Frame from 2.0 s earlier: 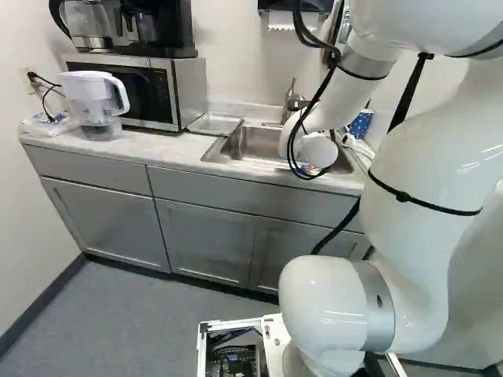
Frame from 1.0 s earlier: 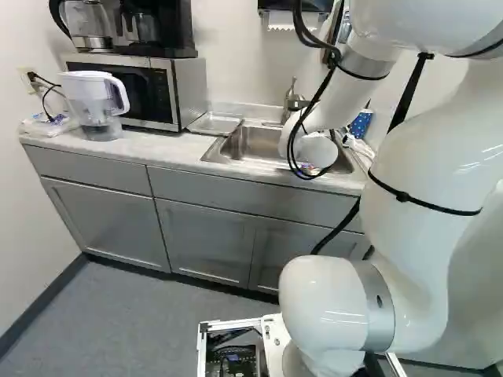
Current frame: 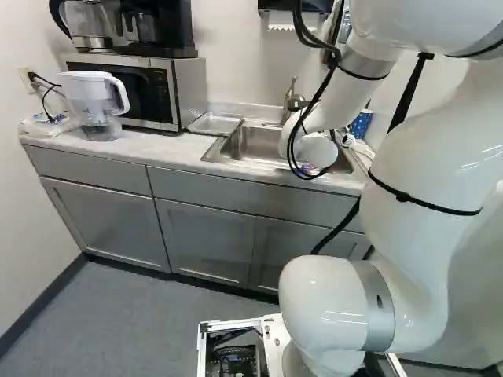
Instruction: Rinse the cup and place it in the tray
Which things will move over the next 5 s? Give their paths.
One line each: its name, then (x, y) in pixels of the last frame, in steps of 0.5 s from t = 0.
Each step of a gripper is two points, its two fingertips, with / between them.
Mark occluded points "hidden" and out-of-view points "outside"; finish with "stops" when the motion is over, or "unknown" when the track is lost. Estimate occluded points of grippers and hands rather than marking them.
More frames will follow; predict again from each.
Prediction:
robot gripper: (281, 127)/(300, 129) (276, 128)/(295, 129) (266, 127)/(285, 129) (257, 123)/(276, 124) (250, 117)/(269, 118) (243, 109)/(262, 110) (240, 105)/(259, 108) (241, 103)/(259, 110) (242, 101)/(257, 112) (244, 99)/(256, 114) (246, 98)/(253, 115)

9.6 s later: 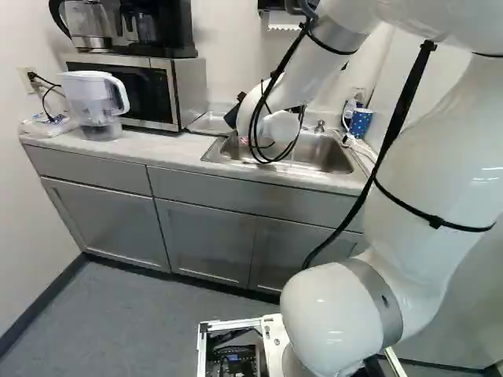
robot gripper: (244, 99)/(255, 114) (242, 101)/(258, 112) (241, 103)/(259, 110) (240, 105)/(259, 108) (235, 105)/(254, 106) (227, 104)/(245, 105) (219, 103)/(237, 104) (214, 106)/(232, 107) (212, 109)/(230, 110) (210, 109)/(233, 110) (204, 107)/(238, 108)

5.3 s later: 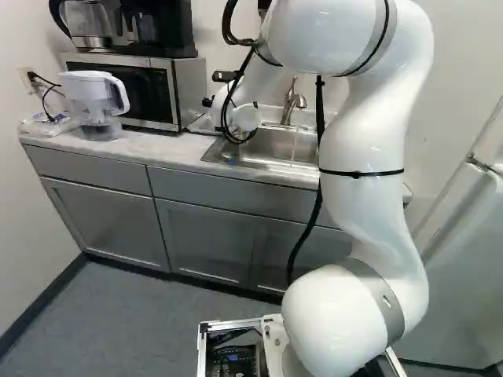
robot gripper: (203, 104)/(240, 104) (203, 97)/(240, 98) (202, 91)/(240, 92) (202, 85)/(241, 86) (206, 80)/(244, 81) (213, 75)/(251, 75) (222, 68)/(260, 69) (233, 63)/(271, 65) (244, 58)/(283, 61) (255, 55)/(293, 58) (260, 59)/(297, 62)

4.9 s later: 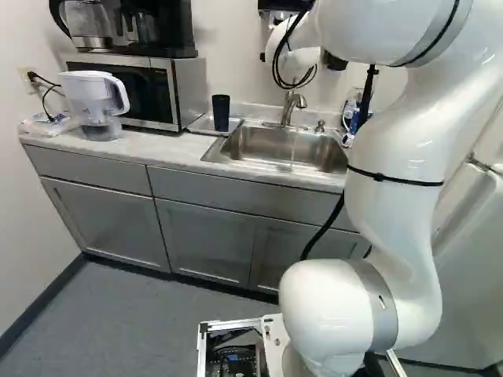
robot gripper: (260, 58)/(297, 61) (260, 63)/(296, 66) (261, 68)/(296, 74) (261, 72)/(295, 82) (263, 76)/(296, 89) (269, 78)/(301, 94) (275, 81)/(306, 98) (279, 94)/(311, 106) (282, 109)/(317, 114) (283, 115)/(317, 121) (283, 120)/(318, 128)

